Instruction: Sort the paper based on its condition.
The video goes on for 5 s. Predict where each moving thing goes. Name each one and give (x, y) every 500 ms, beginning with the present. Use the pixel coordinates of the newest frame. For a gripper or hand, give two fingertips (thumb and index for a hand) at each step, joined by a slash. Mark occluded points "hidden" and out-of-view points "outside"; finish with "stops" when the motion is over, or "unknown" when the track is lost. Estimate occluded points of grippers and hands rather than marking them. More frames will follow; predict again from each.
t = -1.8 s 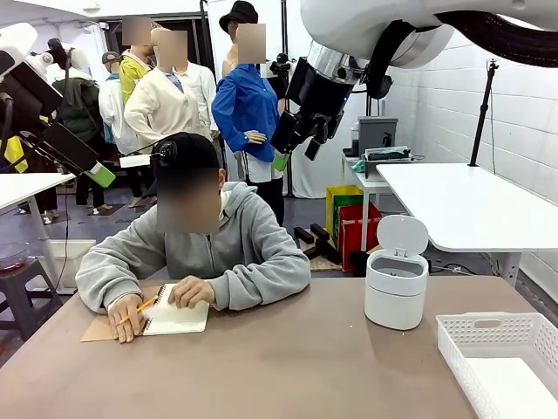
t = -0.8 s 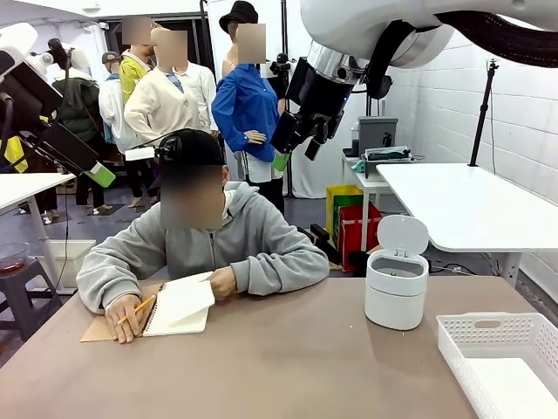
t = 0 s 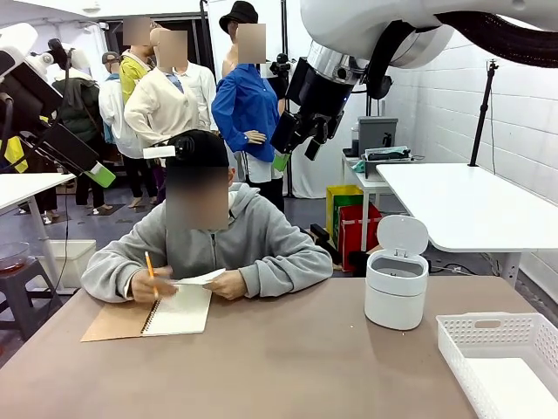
white notebook sheet: (192, 279) (174, 270) (256, 237) (256, 243) (270, 243) (270, 248) (269, 250) (269, 248) stops
orange pencil: (152, 276) (139, 268) (133, 271) (137, 271) (158, 275) (166, 281) (169, 283) stops
hand on the left: (170, 271)/(175, 290) (157, 270)/(167, 277) (145, 274)/(158, 285) (148, 275)/(160, 285) (164, 281)/(169, 288) (172, 282)/(176, 291) (175, 283)/(178, 292) stops
hand on the right: (208, 278)/(202, 286) (209, 276)/(203, 283) (257, 252)/(248, 260) (258, 254)/(248, 262) (267, 251)/(257, 259) stops
robot's right gripper: (308, 159)/(277, 168) (308, 159)/(277, 168) (308, 159)/(277, 168) (308, 159)/(277, 168) (308, 159)/(277, 168) (297, 169)/(264, 164) (314, 182)/(285, 153) (326, 219)/(297, 186) (322, 227)/(296, 192) (319, 244)/(297, 208) (313, 254)/(291, 219)

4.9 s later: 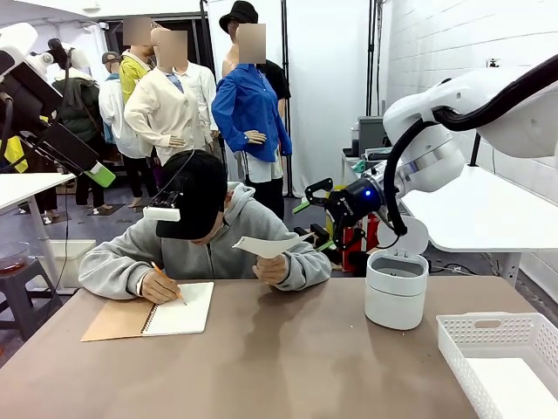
white notebook sheet: (271, 245) (271, 245) (272, 244) (272, 244) (270, 242) (270, 241) (279, 237) (311, 225) (374, 218) (425, 213) (459, 225)
robot's right gripper: (315, 251)/(293, 216) (305, 256)/(282, 221) (294, 262)/(273, 226) (285, 256)/(272, 234) (278, 247)/(277, 245) (277, 244)/(277, 243) (274, 223)/(274, 222) (310, 217)/(309, 217) (367, 204)/(366, 204) (427, 208)/(426, 208) (459, 218)/(459, 218)

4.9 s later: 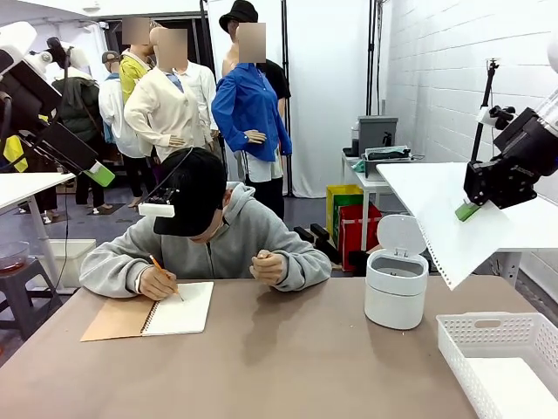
white notebook sheet: (460, 224) (453, 225) (469, 264) (508, 303) (520, 328) (519, 342) (513, 350) (507, 352) (511, 358) (512, 360) (514, 364)
robot's right gripper: (460, 218)/(459, 218) (452, 219)/(452, 219) (465, 258)/(465, 258) (508, 297)/(508, 297) (532, 321)/(531, 321) (528, 334)/(527, 334) (508, 342)/(508, 342) (495, 346)/(495, 346) (495, 340)/(495, 340) (513, 355)/(513, 355) (518, 364)/(518, 363)

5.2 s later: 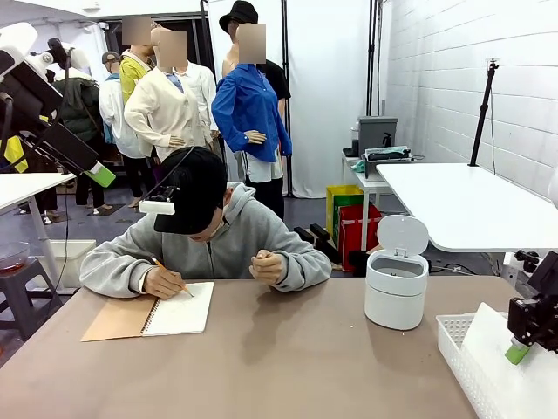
white notebook sheet: (514, 366) (521, 373) (521, 394) stops
white notebook sheet: (180, 308) (180, 308) (180, 308) (180, 308) (180, 308) (180, 308) (180, 308) (180, 308) (180, 308) (179, 300) (182, 294)
orange pencil: (173, 277) (167, 274) (156, 286) (156, 277) (167, 273) (138, 280) (129, 292) (133, 303) (135, 306) stops
hand on the left: (179, 278)/(185, 286) (174, 274)/(180, 283) (161, 288)/(164, 298) (161, 279)/(164, 289) (173, 274)/(180, 283) (146, 282)/(150, 292) (139, 300)/(139, 313) (143, 315)/(139, 330) (145, 313)/(140, 330) stops
hand on the right: (261, 252)/(252, 259) (260, 253)/(252, 260) (260, 253)/(251, 260) (260, 253)/(251, 260) (260, 253)/(251, 260) (231, 276)/(226, 286) (200, 299)/(194, 314) (181, 309)/(172, 326) (183, 299)/(174, 309) (192, 292)/(185, 301) (193, 288)/(193, 297)
robot's right gripper: (524, 367)/(514, 363) outside/(526, 354) outside/(535, 334) outside/(515, 327) outside/(515, 326) (534, 313)/(494, 324) (437, 271)/(417, 293) (356, 216)/(338, 237) (330, 183)/(308, 199) (329, 160)/(305, 174) (329, 160)/(306, 174)

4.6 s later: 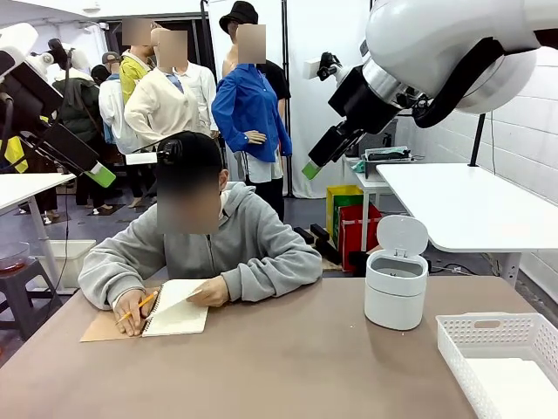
white notebook sheet: (179, 299) (182, 293) (185, 290) (187, 284) (182, 275) (171, 269) (188, 262) (240, 255) (290, 254) stops
orange pencil: (137, 308) (137, 308) (135, 309) (137, 300) (141, 282) (134, 278) (137, 275) (135, 275) (142, 277) (164, 281) (165, 283)
hand on the left: (146, 310)/(139, 328) (146, 310)/(139, 328) (146, 311)/(137, 328) (149, 297)/(146, 316) (152, 269)/(162, 289) (146, 273)/(156, 283) (148, 273)/(164, 280) (144, 275)/(158, 282) (151, 275)/(157, 285) (170, 278)/(174, 289) (170, 281)/(174, 291)
hand on the right: (194, 291)/(187, 299) (193, 287)/(194, 296) (202, 284)/(206, 291) (206, 280)/(209, 287) (204, 271)/(198, 283) (205, 259)/(191, 278) (218, 265)/(210, 276) (250, 260)/(240, 269) (275, 261)/(265, 269) stops
robot's right gripper: (330, 160)/(306, 174) (329, 160)/(306, 174) (329, 160)/(306, 174) (329, 160)/(306, 174) (329, 160)/(306, 174) (329, 160)/(306, 174) (329, 160)/(306, 174) (329, 160)/(306, 174) (329, 160)/(306, 174) (330, 161)/(306, 175) (335, 175)/(309, 185)

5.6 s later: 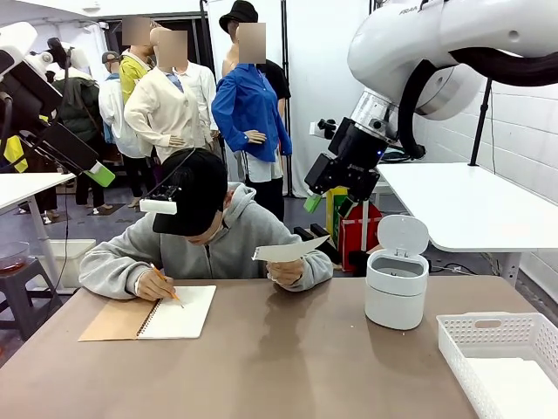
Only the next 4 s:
robot's right gripper: (340, 217)/(308, 212) (341, 220)/(308, 210) (351, 229)/(316, 212) (338, 237)/(304, 213) (339, 241)/(305, 216) (334, 254)/(301, 227) (329, 263)/(297, 234) (320, 267)/(290, 237) (306, 263)/(291, 247)

